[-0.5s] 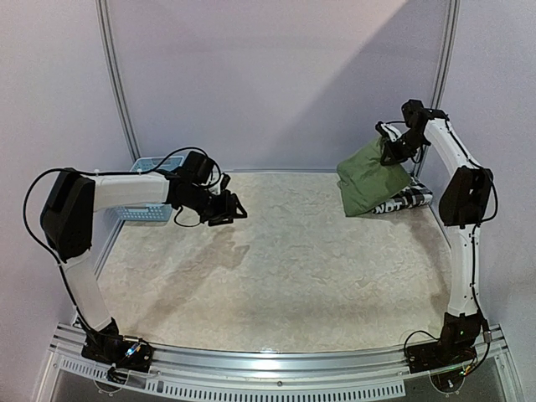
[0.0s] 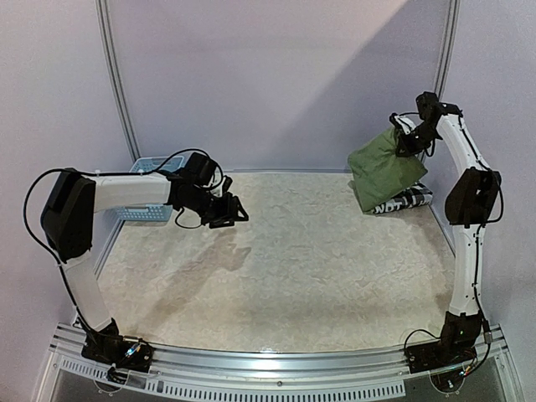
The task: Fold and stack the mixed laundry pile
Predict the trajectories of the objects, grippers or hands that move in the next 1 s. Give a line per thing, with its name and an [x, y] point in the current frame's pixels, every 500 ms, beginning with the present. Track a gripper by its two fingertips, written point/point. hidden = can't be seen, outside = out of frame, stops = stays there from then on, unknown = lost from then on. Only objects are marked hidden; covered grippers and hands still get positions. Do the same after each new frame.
robot's right gripper: [397, 154]/[399, 153] [402, 159]/[408, 156] [409, 147]/[425, 141]

